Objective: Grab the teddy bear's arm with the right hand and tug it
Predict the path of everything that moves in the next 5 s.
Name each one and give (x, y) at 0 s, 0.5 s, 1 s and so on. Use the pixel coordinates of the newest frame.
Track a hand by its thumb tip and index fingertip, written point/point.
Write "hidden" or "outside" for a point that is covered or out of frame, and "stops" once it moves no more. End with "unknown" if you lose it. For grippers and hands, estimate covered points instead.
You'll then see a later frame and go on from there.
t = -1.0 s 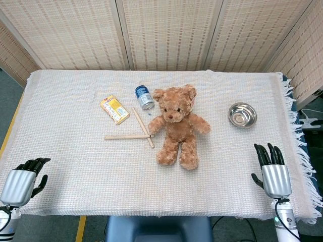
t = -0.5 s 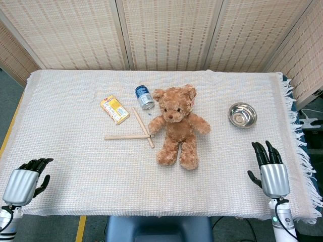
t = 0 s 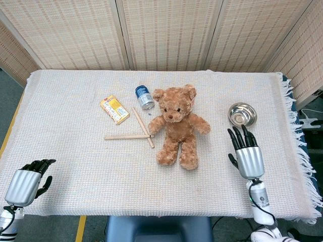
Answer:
right robot hand: (230, 154)/(228, 129) (209, 144)/(205, 122) (203, 139)/(199, 120) (200, 134)/(198, 118) (202, 132)/(200, 117) (204, 130)/(202, 116) (205, 128)/(203, 114) (204, 130)/(203, 116) (207, 128)/(205, 114) stops

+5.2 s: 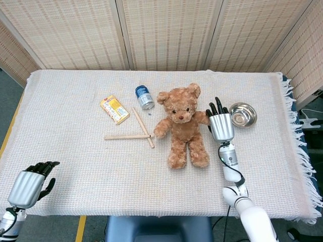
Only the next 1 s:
right robot hand: (208, 125)/(207, 110) (206, 128)/(205, 112) (211, 140)/(210, 115)

